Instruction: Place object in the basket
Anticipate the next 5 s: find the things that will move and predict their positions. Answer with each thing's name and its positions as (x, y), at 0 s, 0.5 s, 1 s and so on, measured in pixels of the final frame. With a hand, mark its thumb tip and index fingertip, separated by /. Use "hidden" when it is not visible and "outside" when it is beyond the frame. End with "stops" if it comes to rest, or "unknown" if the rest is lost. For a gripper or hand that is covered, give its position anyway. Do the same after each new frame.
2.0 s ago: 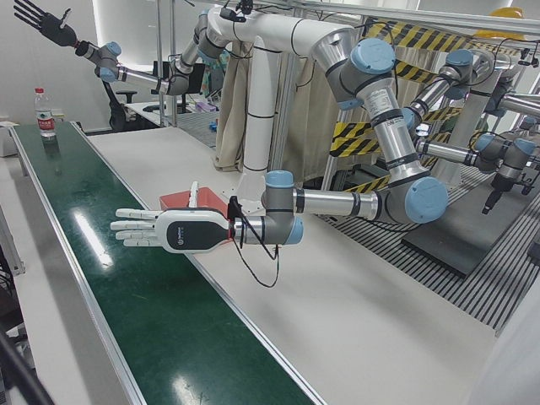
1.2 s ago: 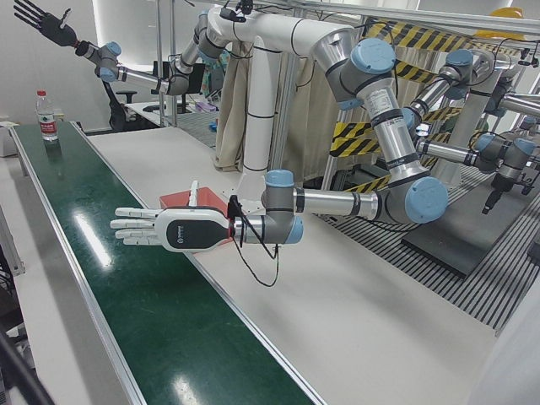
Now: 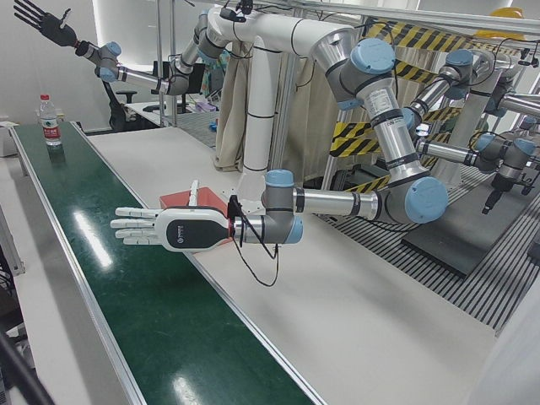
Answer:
clear water bottle with red cap: (50, 122) (51, 124) (53, 127) (55, 129) (56, 131) (57, 133) (59, 135) (61, 137) (63, 140) (65, 142) (66, 144)

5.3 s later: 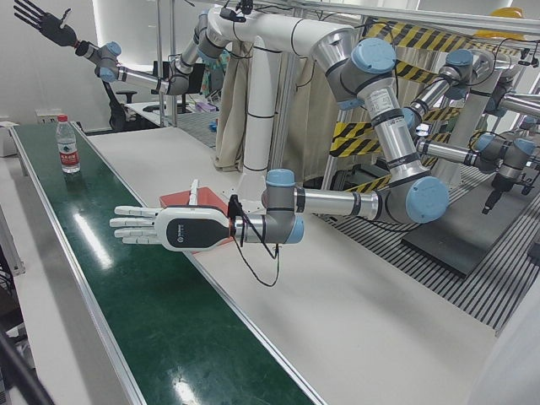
clear water bottle with red cap: (67, 146) (70, 149) (72, 152) (74, 155) (76, 158) (78, 161) (81, 165) (84, 168) (86, 172) (89, 176) (91, 181)
right white robot hand: (196, 181)/(116, 210) (196, 180)/(116, 209) (196, 179)/(116, 208) (196, 179)/(116, 207) (196, 179)/(116, 208) (196, 180)/(116, 208) (195, 179)/(116, 207) (194, 178)/(114, 205) (185, 173)/(105, 198) (175, 168)/(97, 190) (166, 166)/(88, 187)

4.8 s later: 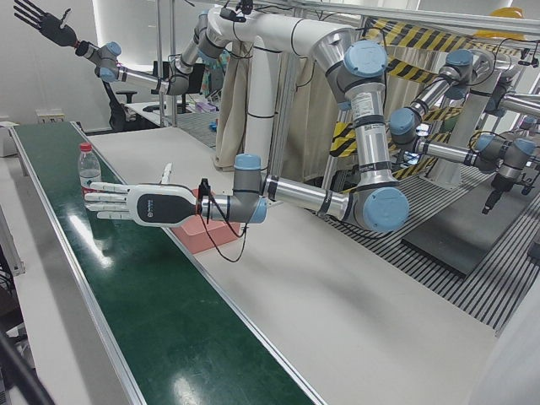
clear water bottle with red cap: (90, 179) (93, 183) (96, 187) (100, 192) (102, 195) (104, 198) (109, 196) (120, 182) (132, 169) (155, 160) (177, 154)
right white robot hand: (170, 165)/(91, 186) (160, 168)/(82, 189) (151, 171)/(72, 193) (144, 174)/(67, 198) (144, 173)/(68, 197) (144, 173)/(69, 196) (141, 171)/(74, 190) (133, 166)/(84, 175) (129, 161)/(97, 160) (152, 150)/(125, 150) (173, 139)/(151, 141)

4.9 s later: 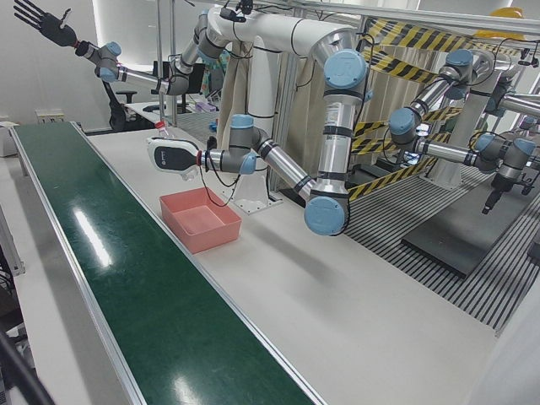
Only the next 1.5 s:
clear water bottle with red cap: (175, 153) (188, 162) (194, 182) (195, 212)
right white robot hand: (171, 140)/(149, 141) (186, 132)/(158, 144) (194, 127)/(161, 144) (196, 124)/(161, 140)

